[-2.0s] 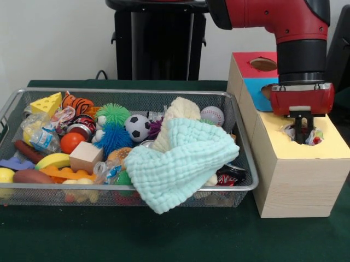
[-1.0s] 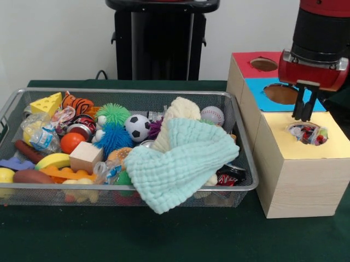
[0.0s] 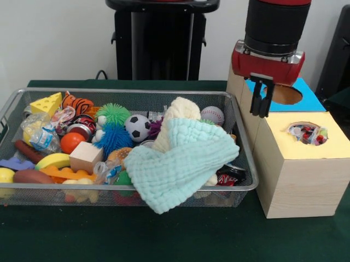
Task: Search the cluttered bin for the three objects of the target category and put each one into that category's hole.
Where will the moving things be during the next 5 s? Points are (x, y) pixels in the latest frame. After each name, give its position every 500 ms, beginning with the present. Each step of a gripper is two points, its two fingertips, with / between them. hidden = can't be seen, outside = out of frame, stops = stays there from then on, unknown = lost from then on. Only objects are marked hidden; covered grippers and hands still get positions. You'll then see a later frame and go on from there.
mint green cloth: (178, 162) (178, 162) (178, 162) (177, 162) (176, 163) (176, 163) (177, 163) (177, 163) (177, 163) (172, 165) (171, 165)
gripper: (257, 114)/(257, 114) (249, 121)/(249, 121) (241, 130)/(241, 130) (226, 135)/(226, 135) (214, 136)/(214, 136) (212, 139)/(212, 139) (232, 144)/(232, 144) (250, 152)/(250, 152) (250, 157)/(250, 157) (232, 159)/(232, 159) (244, 159)/(221, 157)

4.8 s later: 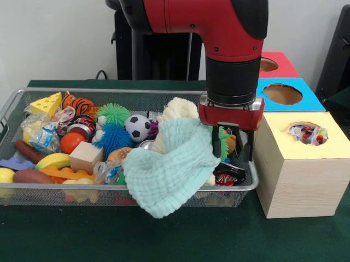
mint green cloth: (171, 165) (171, 165) (171, 166) (171, 171) (168, 179) (165, 187) (167, 190) (170, 189) stops
gripper: (232, 159)/(226, 159) (247, 158)/(224, 156) (244, 154)/(221, 151) (226, 148)/(203, 145) (220, 158)/(196, 154) (210, 190)/(186, 186) (200, 222)/(182, 218) (195, 220)/(195, 220) (202, 218)/(202, 218) (205, 180)/(205, 180) (194, 132)/(194, 132)

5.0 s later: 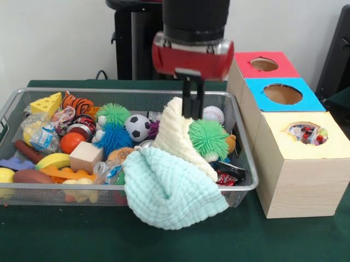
mint green cloth: (172, 189) (172, 189) (172, 189) (172, 189) (172, 189) (172, 189) (174, 190) (175, 191) (176, 186) (180, 156) (184, 102)
cream cloth: (182, 141) (182, 141) (182, 141) (182, 141) (182, 141) (182, 141) (181, 143) (181, 144) (182, 142) (180, 139) (171, 142)
gripper: (192, 126)/(192, 126) (173, 105)/(173, 105) (169, 140)/(169, 140) (191, 163)/(182, 161) (200, 167)/(175, 163) (188, 172)/(164, 168) (179, 185)/(160, 182) (169, 184)/(168, 184) (170, 183)/(169, 183) (177, 146)/(176, 145) (185, 82)/(185, 82)

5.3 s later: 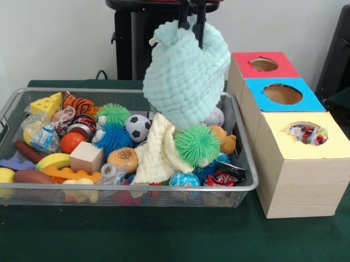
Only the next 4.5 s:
mint green cloth: (187, 73) (190, 69) (200, 81) (221, 177) (226, 204) stops
cream cloth: (164, 147) (163, 147) (163, 147) (161, 141) stops
green spiky ball: (197, 145) (197, 145) (197, 146) (190, 151) stops
gripper: (187, 52)/(186, 51) (187, 45)/(187, 45) (196, 56)/(195, 55) (216, 66)/(189, 63) (214, 74)/(187, 71) (196, 84)/(170, 82) (171, 98)/(148, 95) (152, 110)/(129, 107) (133, 123)/(113, 120) (114, 124)/(95, 121)

